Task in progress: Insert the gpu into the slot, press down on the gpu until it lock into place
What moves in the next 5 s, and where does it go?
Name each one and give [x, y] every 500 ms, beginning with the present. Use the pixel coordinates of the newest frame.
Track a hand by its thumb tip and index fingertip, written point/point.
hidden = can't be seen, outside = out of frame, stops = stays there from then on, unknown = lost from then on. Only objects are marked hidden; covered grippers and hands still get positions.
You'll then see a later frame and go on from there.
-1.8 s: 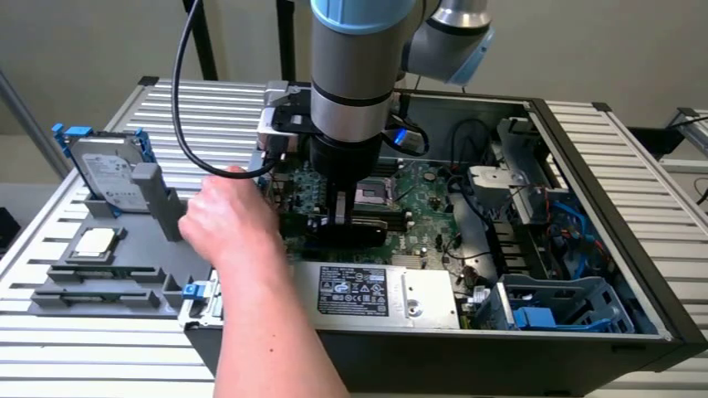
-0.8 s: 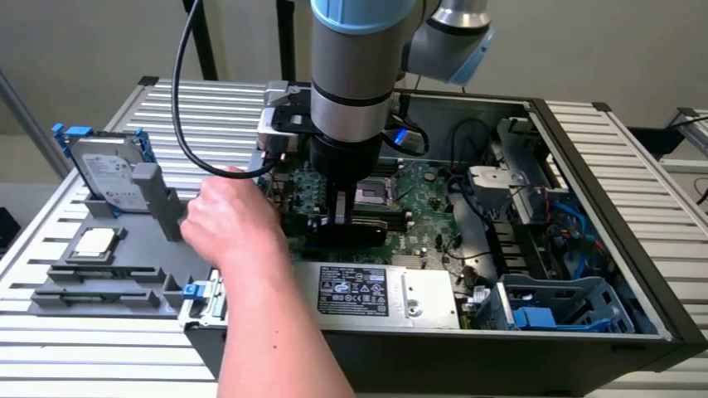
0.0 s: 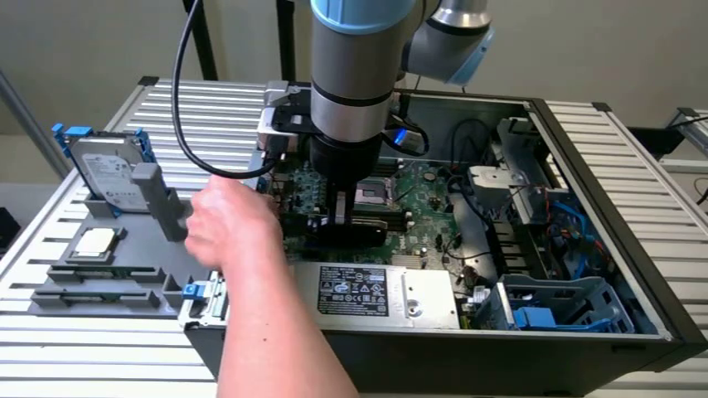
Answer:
human hand: [271, 202]/[256, 193] [270, 197]/[253, 190] [269, 195]/[251, 186] [271, 196]/[246, 182] [271, 200]/[246, 183] [271, 204]/[248, 185] [271, 202]/[249, 186] [270, 199]/[250, 186] [269, 196]/[251, 186] [271, 195]/[252, 186] [265, 196]/[246, 180]

